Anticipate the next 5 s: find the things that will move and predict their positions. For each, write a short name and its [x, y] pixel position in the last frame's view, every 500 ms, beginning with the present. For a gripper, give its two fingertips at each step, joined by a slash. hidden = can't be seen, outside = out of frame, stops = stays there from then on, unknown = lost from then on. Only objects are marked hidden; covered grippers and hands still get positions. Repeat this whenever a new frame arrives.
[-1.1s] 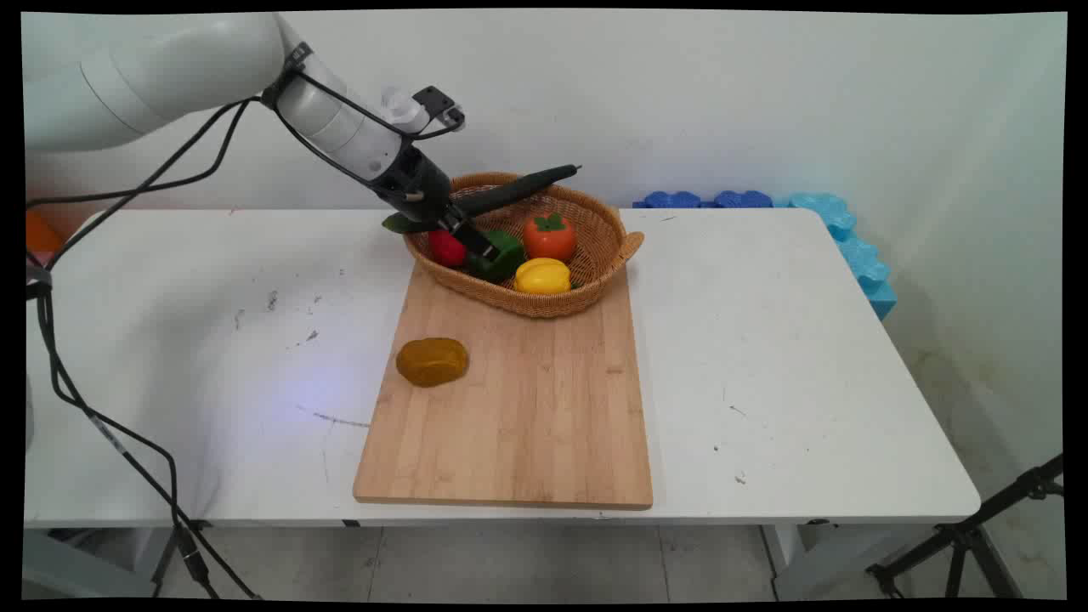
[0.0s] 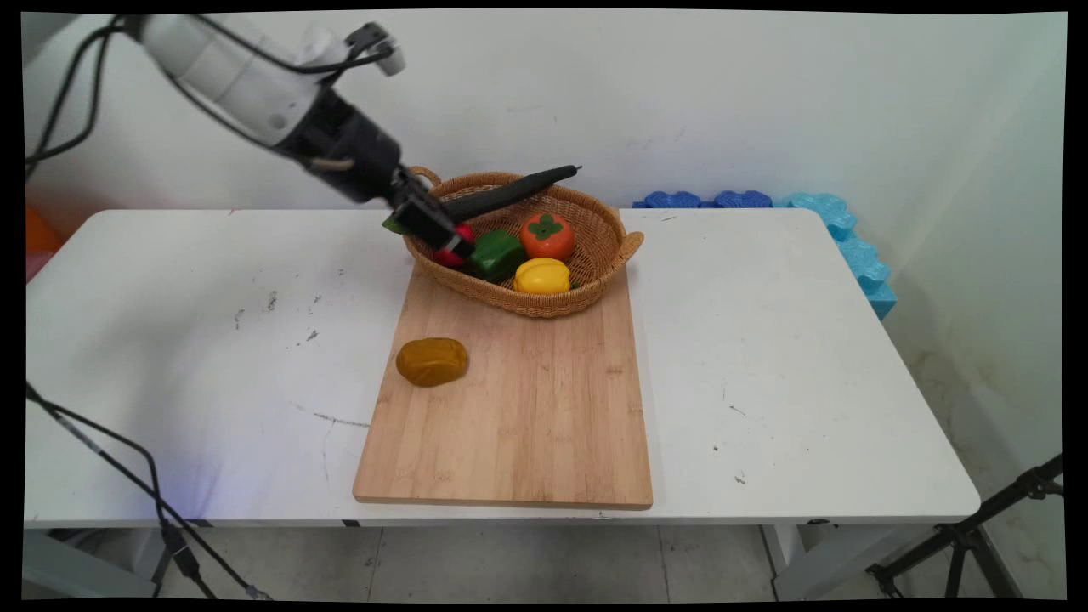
brown potato: [432, 362] [432, 362] [432, 362] [432, 362] [432, 362] [432, 362] [424, 344] [422, 284] [453, 217] [485, 185] [502, 187]
black robot gripper: [468, 260]/[473, 238] [421, 327]/[428, 296] [414, 364]/[422, 333] [422, 374]/[430, 341] [430, 374]/[434, 342] [437, 374]/[438, 344] [431, 357]/[433, 328] [433, 296]/[435, 272] [468, 227]/[469, 209] [500, 192]/[500, 177] [518, 193]/[515, 179]

